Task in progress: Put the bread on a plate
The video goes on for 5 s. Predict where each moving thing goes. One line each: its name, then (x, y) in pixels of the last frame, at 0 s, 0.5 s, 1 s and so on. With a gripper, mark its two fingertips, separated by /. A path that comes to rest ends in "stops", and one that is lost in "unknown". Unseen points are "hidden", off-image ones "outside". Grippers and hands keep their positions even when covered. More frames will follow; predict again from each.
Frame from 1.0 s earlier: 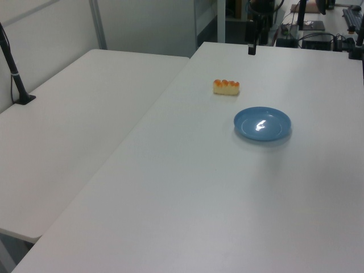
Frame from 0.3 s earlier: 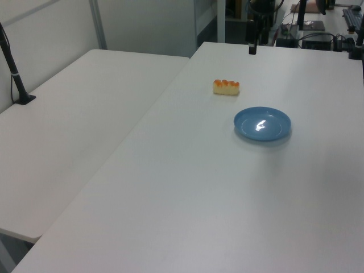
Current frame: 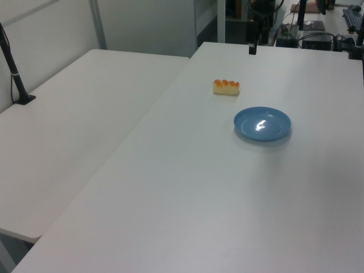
gripper: (264, 44)/(253, 54) (263, 45)/(253, 55) (254, 49)/(245, 60) (247, 56)/(238, 67) (247, 57)/(238, 68) (244, 62)/(236, 74) (236, 74)/(228, 87) (233, 76)/(225, 89) (232, 81)/(224, 93) (230, 85)/(225, 92) (228, 81)/(223, 88)

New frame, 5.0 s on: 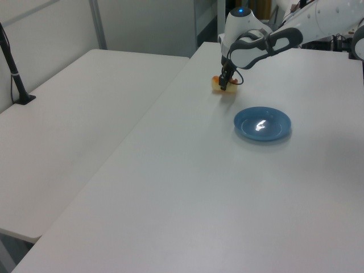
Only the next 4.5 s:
bread roll: (225, 85) (226, 69) (228, 71) (231, 85) (226, 109) (230, 106) (220, 104) (222, 104) stops
gripper: (228, 81)/(223, 89) (230, 66)/(225, 73) (232, 67)/(227, 74) (233, 83)/(229, 91) (245, 100)/(241, 109) (254, 100)/(250, 110) (255, 100)/(251, 110) (260, 97)/(255, 110) (263, 90)/(258, 103) (265, 73)/(257, 86)

